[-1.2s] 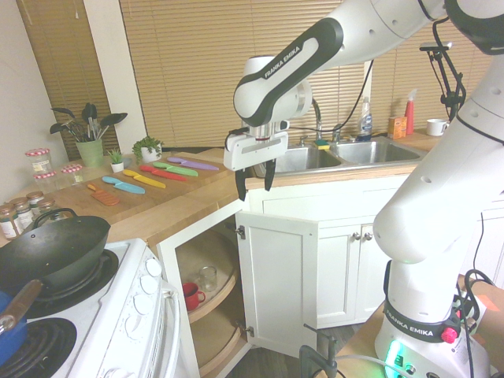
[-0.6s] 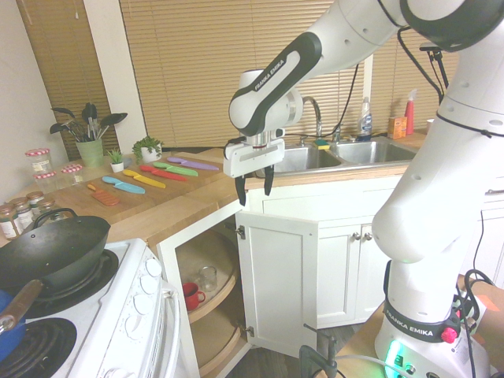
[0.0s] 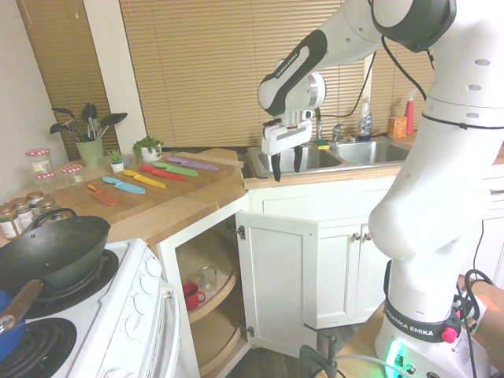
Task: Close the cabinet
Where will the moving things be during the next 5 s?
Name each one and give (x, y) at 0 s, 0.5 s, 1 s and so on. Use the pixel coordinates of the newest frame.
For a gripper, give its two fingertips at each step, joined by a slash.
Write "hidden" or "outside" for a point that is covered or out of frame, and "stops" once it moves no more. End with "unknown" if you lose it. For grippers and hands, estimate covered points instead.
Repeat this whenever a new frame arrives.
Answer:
white cabinet door: (279, 284) (279, 284) (279, 284) (279, 284) (279, 284) (279, 284) (279, 284) (279, 284) (279, 284) (279, 284) (269, 292)
robot gripper: (278, 181)/(297, 172) (287, 183)/(306, 176) (290, 192)/(308, 187) (291, 201)/(309, 196) (289, 209)/(307, 204) (290, 217)/(307, 213) (291, 217)/(305, 214) (292, 218)/(303, 216) (296, 218)/(302, 217) (294, 223)/(296, 223) (277, 241)/(280, 240)

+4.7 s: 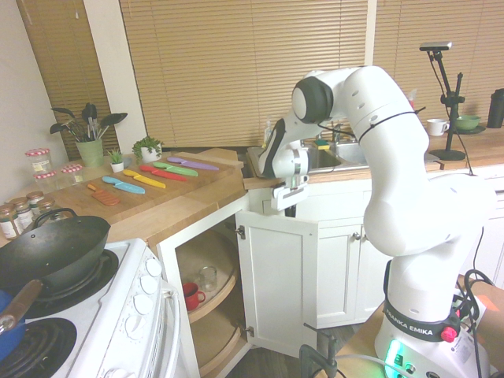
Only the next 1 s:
white cabinet door: (279, 284) (263, 297) (241, 303)
robot gripper: (290, 228)/(292, 227) (269, 250)/(271, 248) (243, 265)/(246, 264)

